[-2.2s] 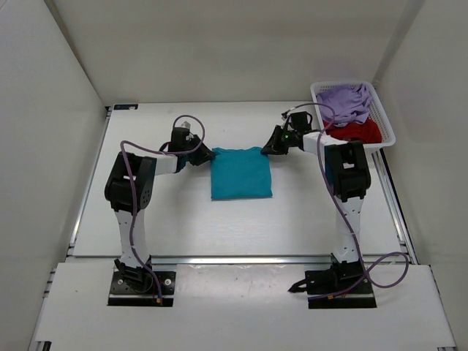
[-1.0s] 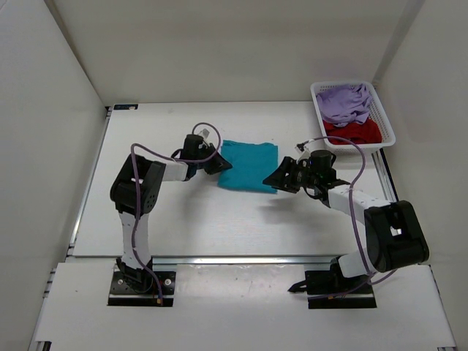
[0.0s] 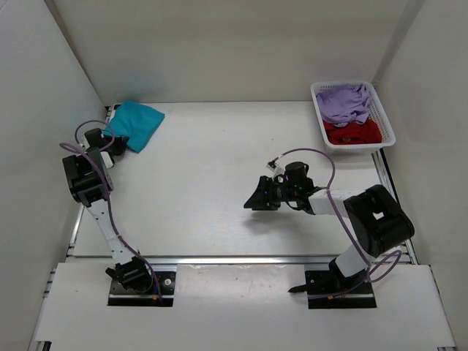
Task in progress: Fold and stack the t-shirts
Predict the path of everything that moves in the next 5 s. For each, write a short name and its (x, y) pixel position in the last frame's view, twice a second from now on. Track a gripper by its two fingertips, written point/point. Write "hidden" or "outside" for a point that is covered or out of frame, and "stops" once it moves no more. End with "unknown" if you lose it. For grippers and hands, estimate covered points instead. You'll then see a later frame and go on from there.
teal folded t-shirt: (135, 126) (128, 134) stops
purple t-shirt: (344, 104) (344, 104) (344, 104) (344, 104) (344, 104) (344, 104) (344, 104) (322, 129) (288, 169) (254, 206) (246, 180)
robot's left gripper: (128, 139)/(128, 139) (123, 151)/(122, 145) (123, 153)/(123, 141) (196, 155)/(197, 154) (215, 213)/(219, 212) (214, 213)/(218, 213) (214, 211)/(218, 211) (203, 199)/(207, 198) (189, 195)/(193, 193) (197, 216)/(209, 215) (206, 210)/(206, 210)
robot's right gripper: (244, 205)/(251, 207) (244, 206)/(253, 208) (247, 205)/(256, 206) (285, 144)/(286, 144) (346, 118)/(354, 124) (345, 115)/(354, 121) (349, 96)/(351, 97) (317, 20)/(319, 19) (278, 99)/(278, 99) (281, 106)/(282, 107) (288, 118)/(289, 119)

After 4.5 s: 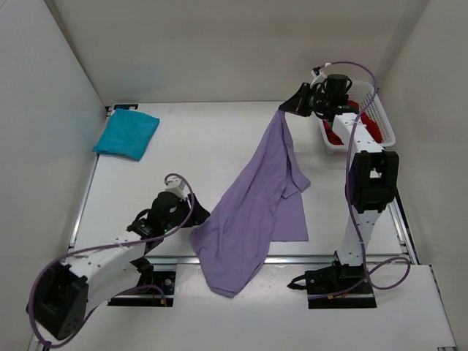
purple t-shirt: (254, 207) (246, 181) (237, 154) (243, 159) (247, 174) (241, 177) (236, 180) (232, 183) stops
robot's left gripper: (197, 214)/(208, 213) (207, 212)/(207, 212) (192, 158)/(192, 158) (164, 125)/(164, 125) (180, 150)/(180, 150) (177, 154)/(182, 151) (182, 219)/(184, 218) (169, 237)/(177, 229) (180, 253)/(188, 245) (179, 240)/(183, 233) (178, 235)/(178, 235)
robot's right gripper: (280, 108)/(281, 108) (288, 117)/(289, 118) (299, 95)/(300, 95) (336, 72)/(338, 71) (297, 103)/(299, 104) (295, 120)/(303, 124) (269, 172)/(277, 174) (267, 185)/(275, 186) (264, 189)/(272, 189) stops

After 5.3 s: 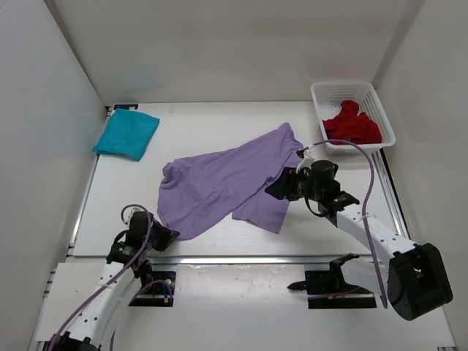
purple t-shirt: (232, 183) (243, 177) (247, 175) (247, 175) (248, 175) (251, 173) (260, 166) (247, 183) (241, 169) (230, 103) (229, 123)
robot's left gripper: (177, 233)/(177, 233) (168, 166)/(168, 166) (182, 182)/(182, 182) (185, 186)/(185, 186) (186, 186)/(186, 186) (187, 167)/(187, 167) (144, 111)/(144, 111) (154, 125)/(154, 125) (171, 124)/(171, 124) (120, 38)/(120, 38) (149, 153)/(149, 153)
robot's right gripper: (266, 189)/(274, 189) (311, 180)/(320, 185) (313, 177)/(321, 181) (314, 181)/(323, 186) (314, 179)/(318, 181) (324, 159)/(326, 160) (344, 82)/(346, 82) (342, 73)/(345, 73) (306, 79)/(307, 79) outside (309, 163)/(311, 163)

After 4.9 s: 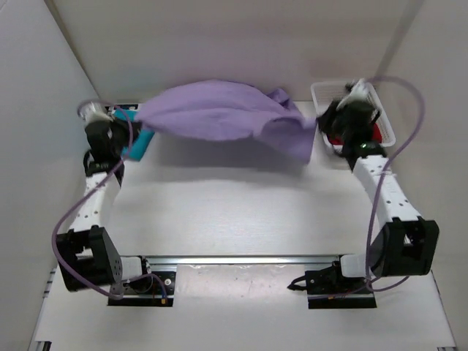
purple t-shirt: (229, 117) (230, 145) (235, 166) (236, 170) (236, 166) (236, 160) (235, 154) stops
robot's left gripper: (140, 122)/(140, 122) (150, 196)/(150, 196) (156, 200)/(156, 200) (154, 201)/(154, 201) (152, 194)/(152, 194) (147, 184)/(147, 184) (148, 170)/(148, 170) (150, 176)/(154, 170) (154, 200)/(158, 194) (157, 193)/(157, 193) (152, 194)/(152, 194)
robot's right gripper: (317, 116)/(319, 117) (308, 196)/(310, 196) (319, 210)/(321, 210) (312, 221)/(314, 222) (314, 181)/(315, 181) (309, 147)/(310, 148) (307, 131)/(309, 131) (302, 125)/(309, 127) (313, 166)/(317, 169) (314, 184)/(318, 186) (325, 179)/(326, 180)

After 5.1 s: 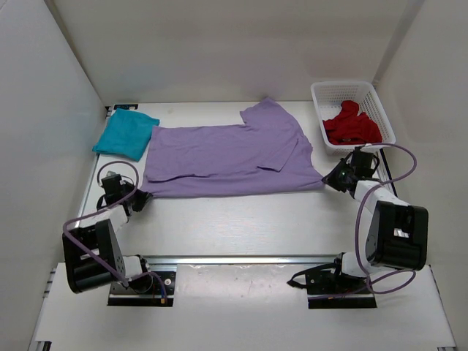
purple t-shirt: (235, 155) (232, 168) (232, 169) (232, 169) (232, 169) (232, 169) (232, 169) (232, 169) (232, 177) (232, 187) (232, 189)
robot's left gripper: (150, 195)/(150, 195) (147, 217)/(151, 211) (150, 204)/(150, 204) (201, 200)/(201, 200) (198, 195)/(198, 195) (196, 195)/(196, 195) (196, 194)/(196, 194) (204, 202)/(204, 202) (203, 225)/(203, 225) (183, 171)/(183, 171) (150, 154)/(153, 152)
robot's right gripper: (325, 179)/(326, 180) (324, 201)/(325, 202) (316, 176)/(318, 177) (280, 184)/(286, 186) (276, 182)/(281, 184) (274, 173)/(275, 174) (255, 154)/(262, 155) (274, 191)/(276, 191) (279, 212)/(281, 213) (270, 191)/(274, 191) (264, 208)/(267, 208)

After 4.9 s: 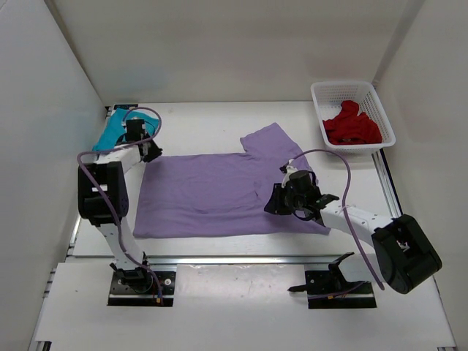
purple t-shirt: (232, 189) (232, 189) (232, 189) (232, 189) (232, 189) (232, 189) (232, 189) (232, 190) (232, 193) (231, 198) (231, 203)
robot's left gripper: (157, 155)/(159, 154) (145, 160)/(152, 156) (149, 157)/(149, 157) (152, 159)/(152, 159) (157, 157)/(157, 157) (156, 157)/(156, 157) (156, 157)/(156, 157) (148, 156)/(148, 156) (146, 160)/(146, 160) (144, 162)/(144, 162) (142, 174)/(142, 174)
robot's right gripper: (265, 208)/(268, 208) (264, 208)/(267, 208) (263, 206)/(267, 206) (272, 139)/(275, 140) (275, 119)/(282, 120) (272, 123)/(277, 125) (274, 123)/(275, 124) (281, 121)/(282, 121) (291, 146)/(293, 146) (302, 161)/(304, 161) (307, 189)/(309, 190)

